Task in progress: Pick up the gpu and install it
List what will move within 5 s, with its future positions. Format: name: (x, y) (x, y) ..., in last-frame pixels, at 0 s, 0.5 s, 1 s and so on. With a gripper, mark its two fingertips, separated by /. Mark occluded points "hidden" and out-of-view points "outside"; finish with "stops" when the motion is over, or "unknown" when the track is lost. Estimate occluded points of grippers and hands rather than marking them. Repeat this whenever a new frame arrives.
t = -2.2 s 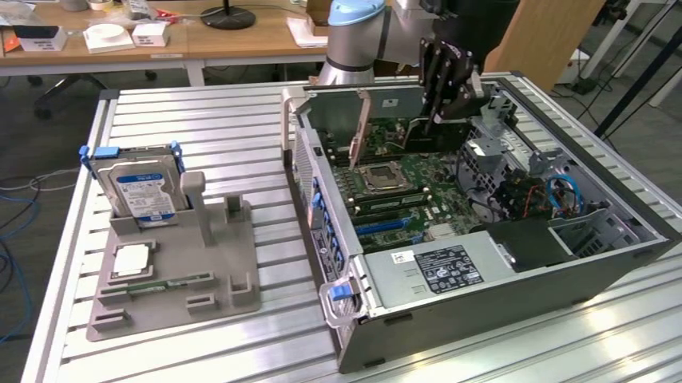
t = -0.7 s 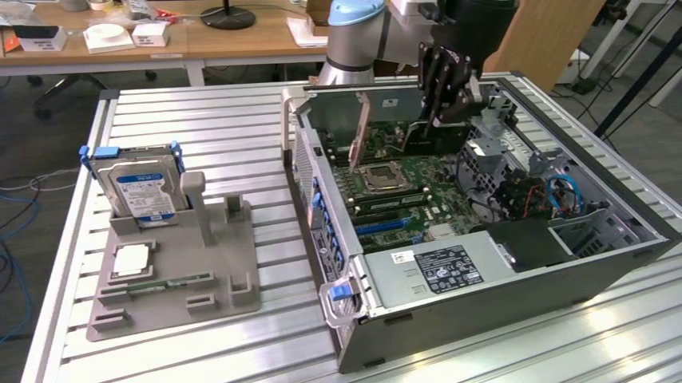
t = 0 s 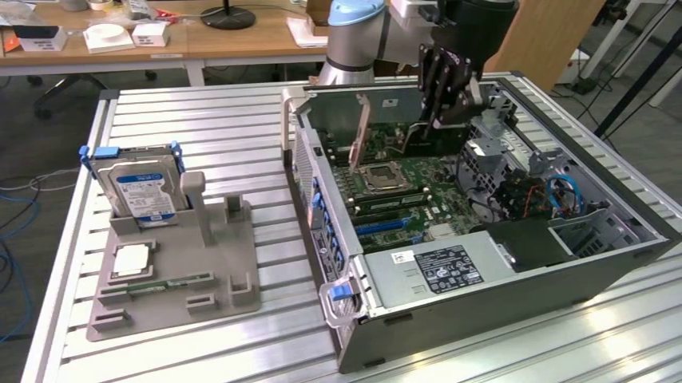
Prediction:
graphics card: (407, 138) (407, 140) (407, 140) (407, 142) (407, 143) (406, 145) (405, 147) (405, 149) (405, 151) stops
gripper: (425, 130)/(430, 138) (425, 131)/(430, 139) (425, 132)/(430, 140) (425, 133)/(429, 141) (424, 135)/(429, 143) (424, 136)/(428, 144) (423, 138)/(428, 146) (422, 140)/(427, 148) (422, 142)/(427, 150) stops

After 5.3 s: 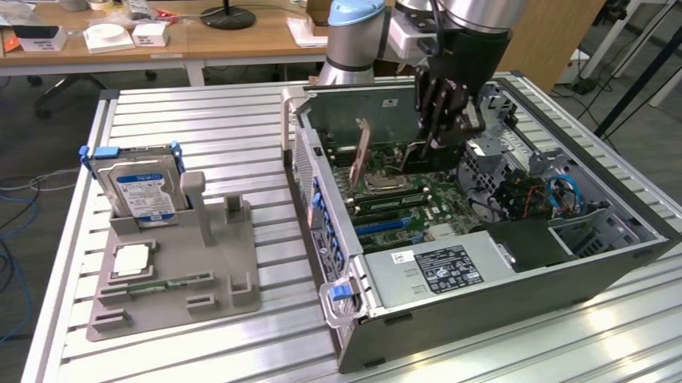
graphics card: (405, 156) (405, 159) (405, 161) (404, 163) (404, 164) (403, 165) (403, 166) (403, 168) stops
gripper: (422, 148)/(428, 156) (423, 150)/(428, 158) (423, 152)/(428, 161) (422, 155)/(427, 163) (422, 157)/(427, 165) (421, 159)/(426, 167) stops

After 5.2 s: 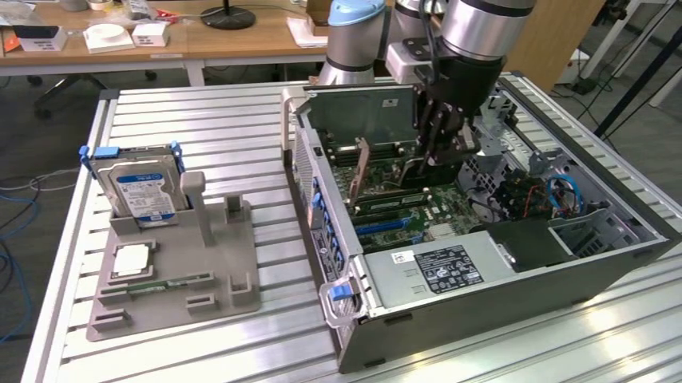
graphics card: (403, 172) (402, 174) (402, 175) (401, 176) (400, 177) (399, 179) (399, 180) (397, 181) (397, 183) stops
gripper: (420, 164)/(425, 172) (420, 165)/(425, 174) (420, 166)/(425, 174) (419, 167)/(424, 175) (418, 169)/(423, 177) (417, 170)/(422, 179) (416, 172)/(421, 180) (415, 173)/(420, 182) stops

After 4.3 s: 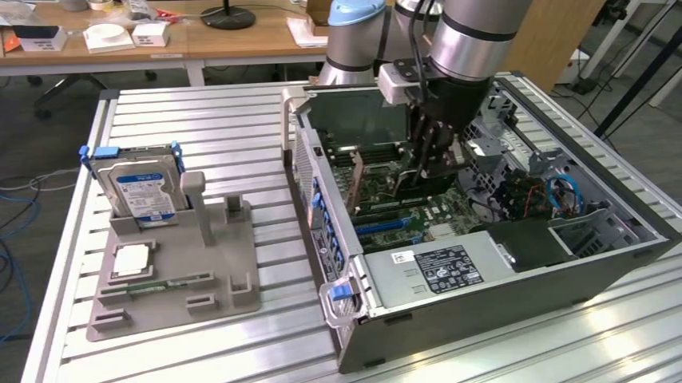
graphics card: (396, 184) (395, 186) (393, 187) (391, 188) (390, 190) (388, 191) (386, 193) (384, 195) stops
gripper: (414, 175)/(419, 184) (413, 177)/(418, 185) (412, 179)/(416, 187) (410, 180)/(414, 188) (408, 182)/(412, 190) (405, 183)/(410, 192) (404, 185)/(408, 193) (401, 186)/(406, 195) (400, 188)/(404, 196) stops

